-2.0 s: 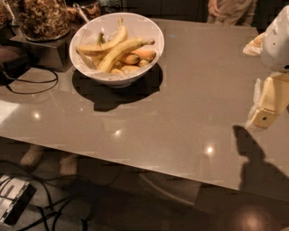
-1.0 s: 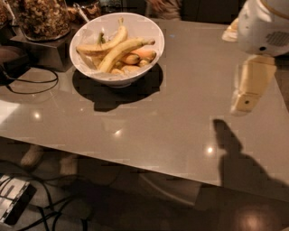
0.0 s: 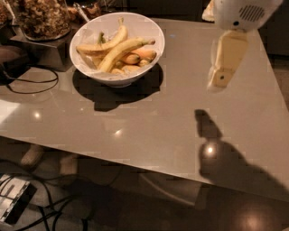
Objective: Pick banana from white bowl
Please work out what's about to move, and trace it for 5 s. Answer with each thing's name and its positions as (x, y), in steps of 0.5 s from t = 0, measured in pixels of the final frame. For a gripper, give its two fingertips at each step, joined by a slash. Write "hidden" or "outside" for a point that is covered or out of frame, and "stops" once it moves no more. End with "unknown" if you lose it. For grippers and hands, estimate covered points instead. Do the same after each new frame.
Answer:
robot gripper: (215, 90)/(204, 18) (200, 78)/(188, 7) (190, 71)/(179, 3) (175, 65)/(164, 1) (160, 62)/(150, 0) (144, 58)/(134, 0) (126, 51)/(117, 0) (116, 50)/(111, 4) (115, 53)/(112, 9) (114, 57)/(114, 14) (115, 61)/(115, 19)

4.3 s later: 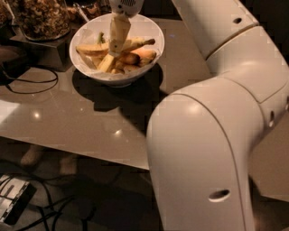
robot gripper: (114, 55)/(113, 13) (115, 60)/(115, 17) (116, 64)/(116, 22) (116, 67)/(117, 25) (116, 67)/(117, 26) (116, 67)/(117, 26) (116, 67)/(117, 26) (122, 67)/(123, 25) (131, 73)/(135, 29) (127, 71)/(131, 28) (122, 69)/(126, 27)

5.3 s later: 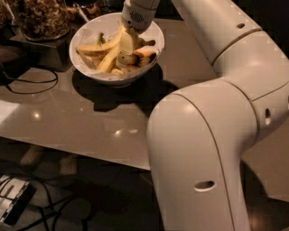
yellow banana: (122, 51) (122, 51) (122, 52) (121, 52) (120, 52) (119, 50) (118, 47) (117, 46) (118, 47) (118, 46) (116, 49)
robot gripper: (121, 67)/(125, 28) (120, 65)/(124, 31) (121, 62)/(124, 37) (122, 58)/(123, 42) (121, 58)/(123, 43) (121, 56)/(122, 41) (121, 52)/(123, 37) (121, 50)/(123, 35) (122, 51)/(124, 35) (124, 51)/(126, 35) (121, 54)/(123, 37)

